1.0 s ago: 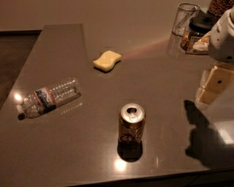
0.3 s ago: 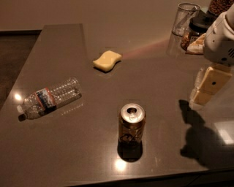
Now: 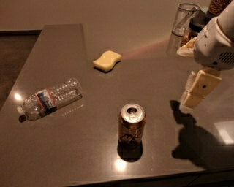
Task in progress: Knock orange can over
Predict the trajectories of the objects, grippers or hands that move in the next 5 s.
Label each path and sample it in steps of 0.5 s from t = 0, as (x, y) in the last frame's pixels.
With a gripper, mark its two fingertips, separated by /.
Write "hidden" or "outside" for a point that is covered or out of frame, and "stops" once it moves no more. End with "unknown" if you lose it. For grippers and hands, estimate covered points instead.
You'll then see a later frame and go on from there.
orange soda can: (132, 125) (132, 125) (132, 125) (130, 123) (128, 121) (129, 116) (136, 104) (144, 90) (152, 74) (158, 73) (158, 77)
robot gripper: (178, 53)/(184, 110) (152, 60)/(167, 122) (132, 70)/(154, 133) (125, 83)/(144, 134) (117, 96)/(134, 136) (115, 101)/(129, 131) (122, 90)/(134, 117) (129, 78)/(140, 101) (138, 61)/(148, 83) (142, 63)/(154, 84) (141, 69)/(156, 89)

